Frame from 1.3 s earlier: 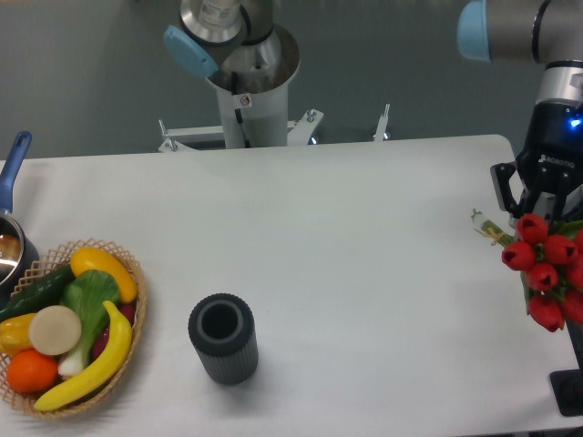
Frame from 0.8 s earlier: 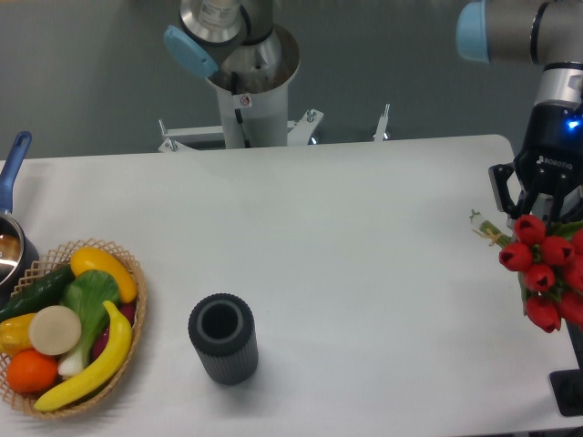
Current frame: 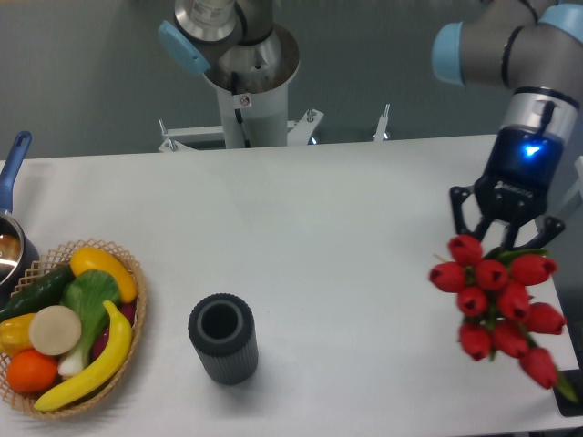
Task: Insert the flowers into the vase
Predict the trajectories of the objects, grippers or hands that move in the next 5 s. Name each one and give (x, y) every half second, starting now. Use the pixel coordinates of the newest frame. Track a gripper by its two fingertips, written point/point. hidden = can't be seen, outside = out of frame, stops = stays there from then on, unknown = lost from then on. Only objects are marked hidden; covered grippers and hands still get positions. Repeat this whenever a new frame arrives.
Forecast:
red tulip bouquet: (496, 303) (412, 279) (325, 248) (241, 230) (192, 240) (180, 256) (182, 274) (194, 292) (209, 307) (217, 316) (219, 321)
gripper: (497, 282)/(472, 274) (421, 280)/(397, 266) (327, 264)/(308, 247) (245, 246)/(230, 227) (202, 274)/(190, 254) (194, 284)/(183, 264) (198, 294)/(186, 273) (206, 305)/(194, 285) (220, 320)/(208, 300) (230, 325)/(217, 305) (231, 329)/(218, 308)

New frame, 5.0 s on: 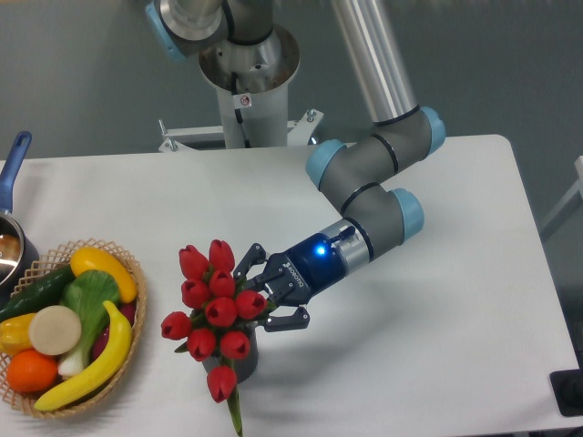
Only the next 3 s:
gripper: (231, 329)/(218, 308) (240, 338)/(216, 300) (250, 344)/(217, 294) (271, 337)/(236, 290) (375, 306)/(326, 271) (534, 221)/(469, 208) outside/(520, 162)

